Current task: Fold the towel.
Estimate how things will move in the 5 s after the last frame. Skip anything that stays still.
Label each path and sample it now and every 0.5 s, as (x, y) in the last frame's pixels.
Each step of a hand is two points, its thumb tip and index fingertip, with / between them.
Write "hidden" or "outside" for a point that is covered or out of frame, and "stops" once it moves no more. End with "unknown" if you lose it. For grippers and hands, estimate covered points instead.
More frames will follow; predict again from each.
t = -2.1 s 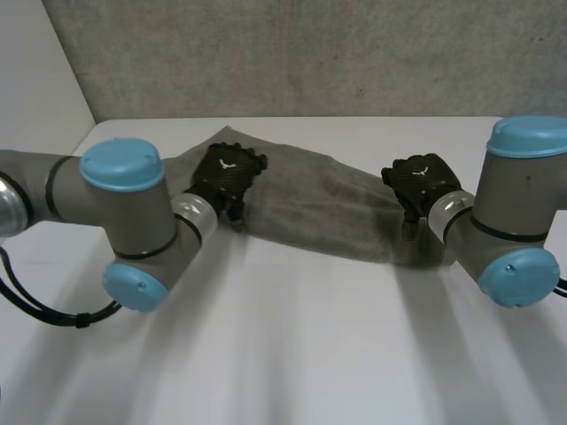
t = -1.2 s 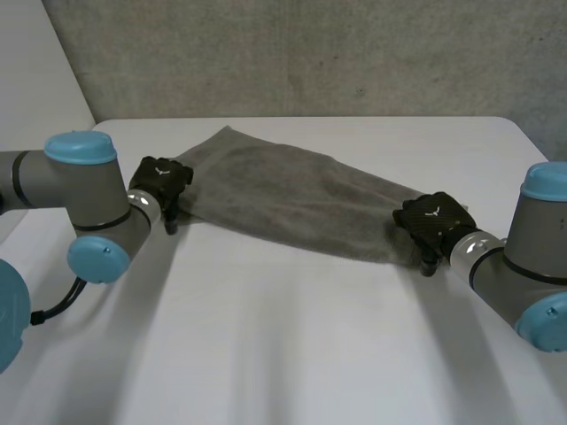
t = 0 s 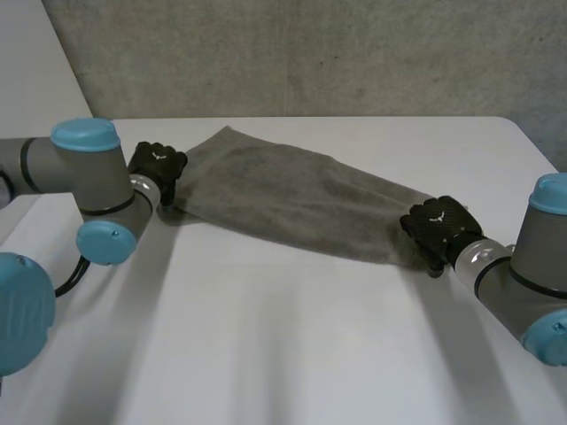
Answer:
gray towel: (306, 201) (306, 200) (301, 194) (304, 209) (315, 241) (312, 239) (310, 237) (310, 237) (310, 237) (311, 236) (314, 234)
left hand: (167, 204)/(183, 166) (176, 210)/(189, 179) (170, 187)/(183, 158) (167, 189)/(180, 161) (170, 219)/(184, 193) (148, 232)/(171, 186) (126, 246)/(157, 179) (129, 244)/(157, 181) (132, 242)/(157, 184) (137, 238)/(159, 185) (147, 219)/(164, 180)
right hand: (434, 274)/(405, 227) (429, 273)/(402, 234) (443, 236)/(418, 200) (449, 218)/(427, 186) (442, 227)/(423, 203) (444, 263)/(420, 224) (446, 298)/(418, 244) (445, 282)/(421, 236) (445, 266)/(423, 227) (453, 246)/(432, 210) (470, 227)/(450, 190)

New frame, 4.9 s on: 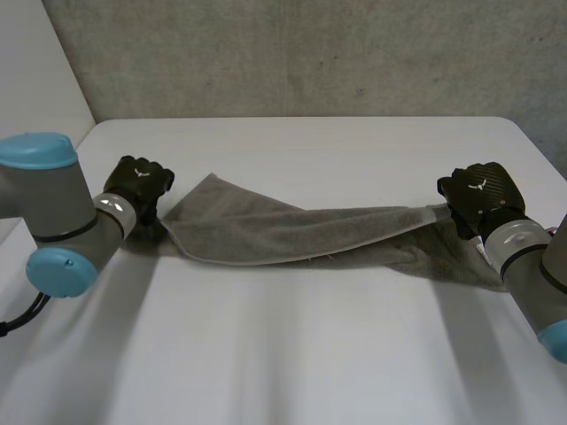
gray towel: (313, 236) (319, 224) (306, 205) (293, 186) (290, 199) (296, 200) (292, 142) (287, 180) (300, 215) (301, 239) (303, 232)
left hand: (150, 229)/(167, 189) (134, 176)/(152, 142) (150, 175)/(166, 145) (166, 174)/(180, 148) (155, 183)/(171, 157) (116, 114)/(131, 91) (126, 41)/(142, 33) (151, 190)/(165, 163) (108, 203)/(128, 171) (144, 222)/(159, 192) (159, 234)/(178, 175)
right hand: (465, 236)/(446, 198) (489, 193)/(467, 156) (462, 183)/(438, 148) (434, 173)/(409, 141) (443, 182)/(416, 150) (494, 125)/(464, 97) (465, 46)/(443, 32) (441, 188)/(414, 156) (513, 198)/(485, 162) (468, 228)/(448, 197) (458, 233)/(438, 177)

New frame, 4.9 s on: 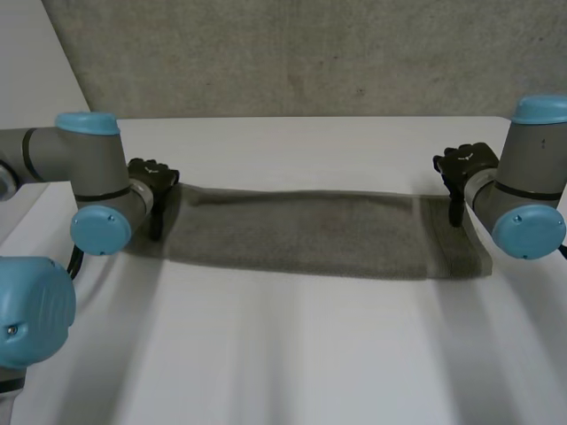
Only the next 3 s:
gray towel: (303, 232) (303, 232) (303, 232) (358, 240) (342, 243) (341, 243) (348, 245)
left hand: (156, 237)/(175, 182) (171, 223)/(190, 147) (192, 251)/(219, 171) (191, 252)/(217, 170) (190, 252)/(216, 170) (192, 254)/(219, 172) (203, 259)/(230, 177)
right hand: (455, 223)/(438, 168) (470, 274)/(439, 211) (449, 282)/(428, 236) (474, 201)/(456, 163) (292, 261)/(266, 227) (400, 258)/(368, 208) (437, 290)/(410, 251)

